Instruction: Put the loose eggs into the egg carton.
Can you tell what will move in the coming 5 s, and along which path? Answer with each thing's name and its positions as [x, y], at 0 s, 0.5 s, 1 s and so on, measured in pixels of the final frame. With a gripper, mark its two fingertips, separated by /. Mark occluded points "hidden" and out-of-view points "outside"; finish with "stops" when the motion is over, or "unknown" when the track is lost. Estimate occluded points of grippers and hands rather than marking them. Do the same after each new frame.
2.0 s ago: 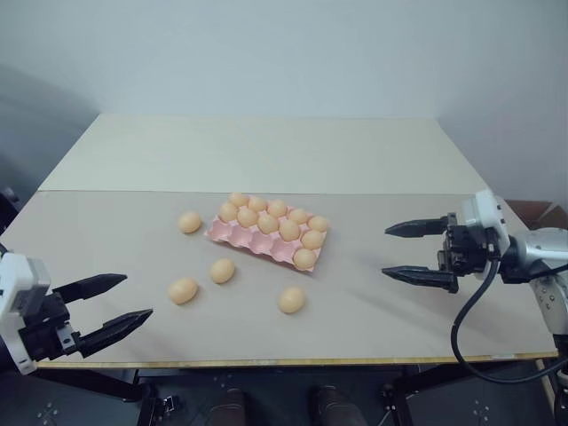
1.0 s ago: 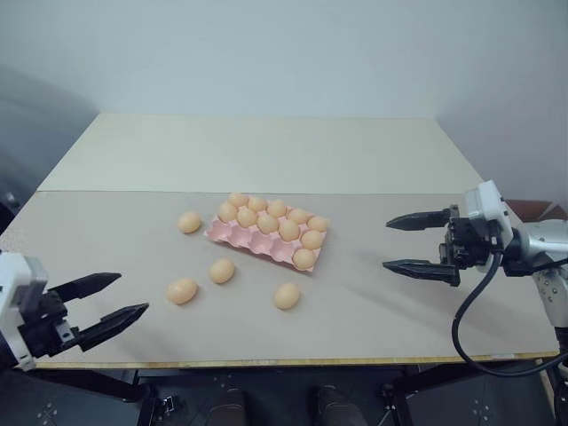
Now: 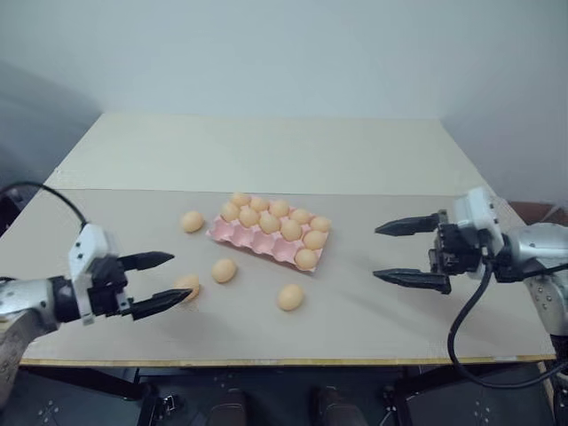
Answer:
brown egg: [289, 297] [285, 297] [283, 298] [280, 274] [275, 240] [275, 244] [275, 248] [278, 247] [281, 247] [283, 247] [286, 247]
brown egg: [186, 288] [181, 292] [178, 294] [179, 293] [179, 292] [177, 293] [176, 293] [178, 293] [180, 289] [188, 271] [227, 226]
left gripper: [175, 256]/[193, 290] [180, 259]/[195, 295] [184, 265]/[189, 309] [180, 265]/[187, 309] [166, 264]/[176, 306] [144, 264]/[158, 302] [128, 268]/[144, 304] [140, 264]/[156, 299] [180, 268]/[194, 299] [192, 259]/[206, 278] [234, 215]/[246, 236]
right gripper: [375, 231]/[373, 273] [294, 266]/[296, 310] [277, 274]/[281, 313] [271, 262]/[271, 286] [288, 223]/[285, 250] [339, 215]/[335, 251] [382, 235]/[383, 278] [379, 232]/[378, 275] [376, 227]/[374, 271] [376, 222]/[372, 266] [374, 219]/[368, 263]

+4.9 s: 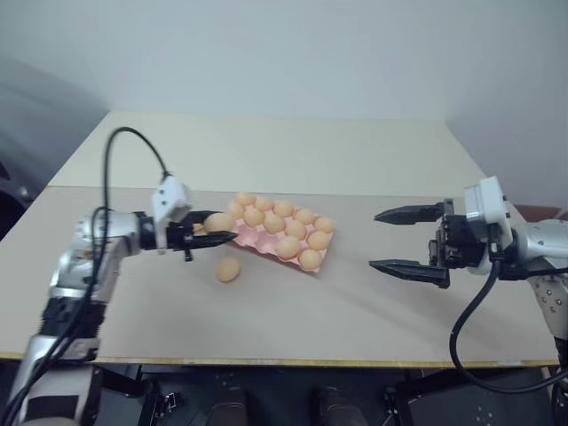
brown egg: [219, 225] [260, 233] [257, 239] [260, 241] stops
brown egg: [228, 270] [222, 271] [219, 271] [222, 271] [222, 271] [224, 269] [221, 266] [221, 241] [232, 232] [241, 236] [243, 236]
left gripper: [225, 214]/[238, 234] [268, 220]/[276, 241] [202, 222]/[213, 255] [130, 248]/[147, 283] [142, 249]/[159, 284] [205, 251]/[218, 282] [225, 253]/[235, 272] [235, 230]/[244, 244] [239, 211]/[256, 231] [219, 209]/[240, 234] [178, 227]/[200, 254]
right gripper: [374, 218]/[368, 263] [376, 221]/[369, 265] [376, 219]/[368, 262] [374, 227]/[372, 270] [376, 229]/[374, 271] [373, 226]/[369, 269] [368, 219]/[363, 263] [366, 205]/[356, 246] [367, 199]/[353, 238] [368, 203]/[355, 242] [369, 214]/[363, 256]

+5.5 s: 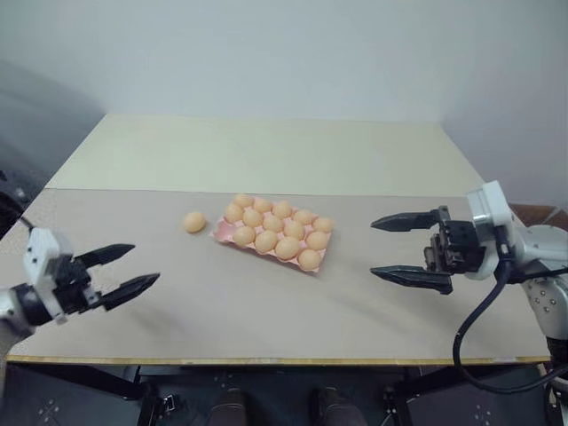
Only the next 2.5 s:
brown egg: [194, 222] [194, 222] [193, 223] [192, 221] [220, 217] [221, 233]
left gripper: [136, 246]/[161, 274] [161, 224]/[185, 244] [186, 214]/[206, 228] [189, 211]/[209, 222] [218, 203]/[236, 218] [213, 206]/[234, 227]
right gripper: [370, 225]/[370, 270] [372, 215]/[366, 258] [373, 208]/[364, 251] [374, 205]/[362, 247] stops

